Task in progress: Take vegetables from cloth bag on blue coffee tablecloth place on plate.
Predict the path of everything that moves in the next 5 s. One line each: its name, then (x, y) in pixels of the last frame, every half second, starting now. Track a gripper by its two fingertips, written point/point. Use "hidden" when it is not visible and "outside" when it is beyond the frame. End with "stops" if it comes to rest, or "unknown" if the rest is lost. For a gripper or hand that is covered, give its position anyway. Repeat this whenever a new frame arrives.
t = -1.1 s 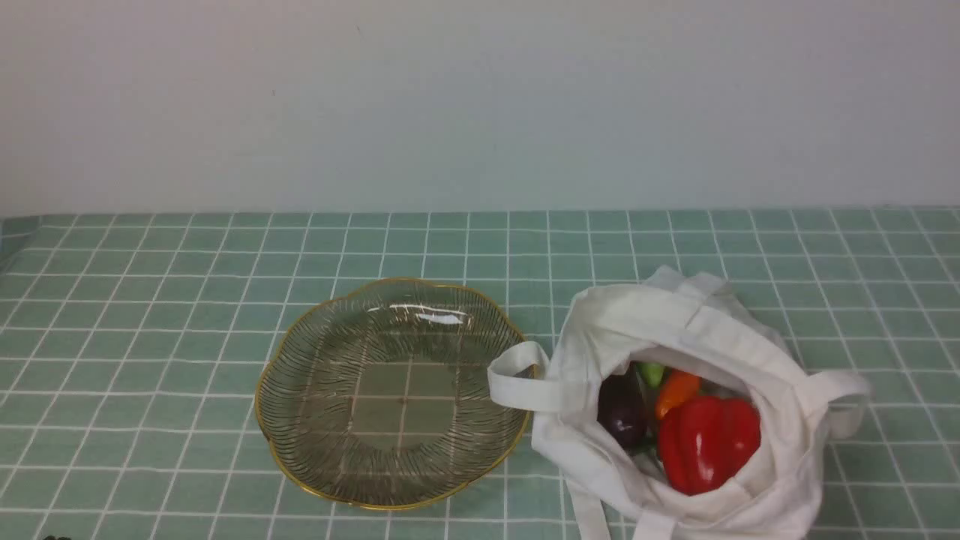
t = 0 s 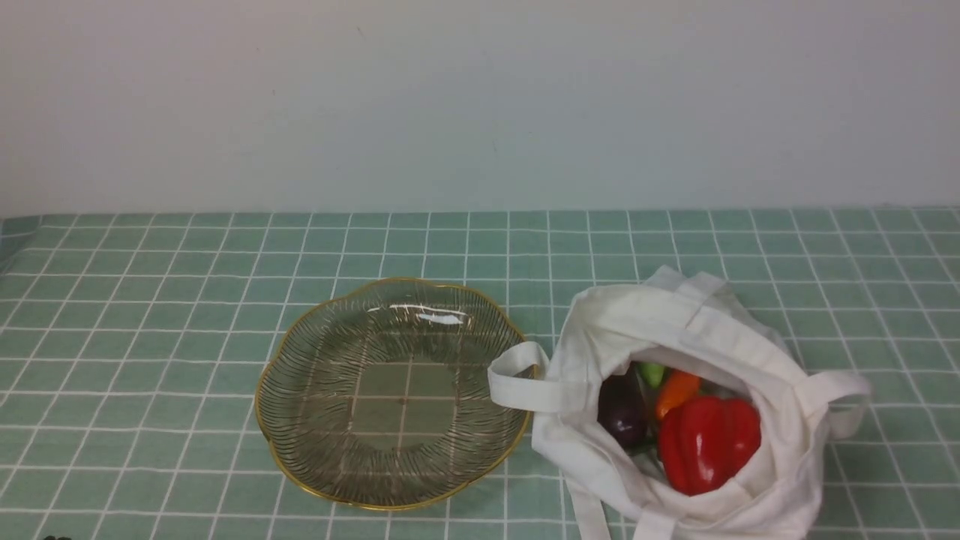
red bell pepper: (708, 444) (708, 444) (708, 444) (708, 444) (713, 443) (722, 439) (671, 386) (525, 337) (426, 395) (424, 422) (425, 424)
robot's right gripper: outside outside (925, 326)/(925, 326) (733, 409)/(739, 407) (668, 438)/(741, 407) (688, 441)/(755, 410) (663, 366)/(739, 345) (467, 293)/(532, 278) (384, 359)/(448, 342) (448, 247)/(498, 237) (914, 36)/(915, 36)

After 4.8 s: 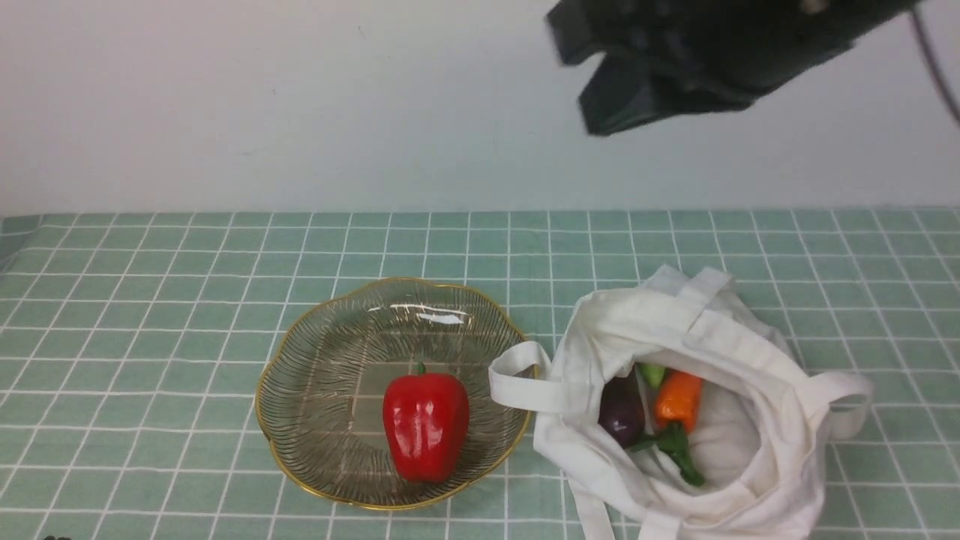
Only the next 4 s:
robot's right gripper: (605, 106)/(607, 106) outside outside outside outside outside stops

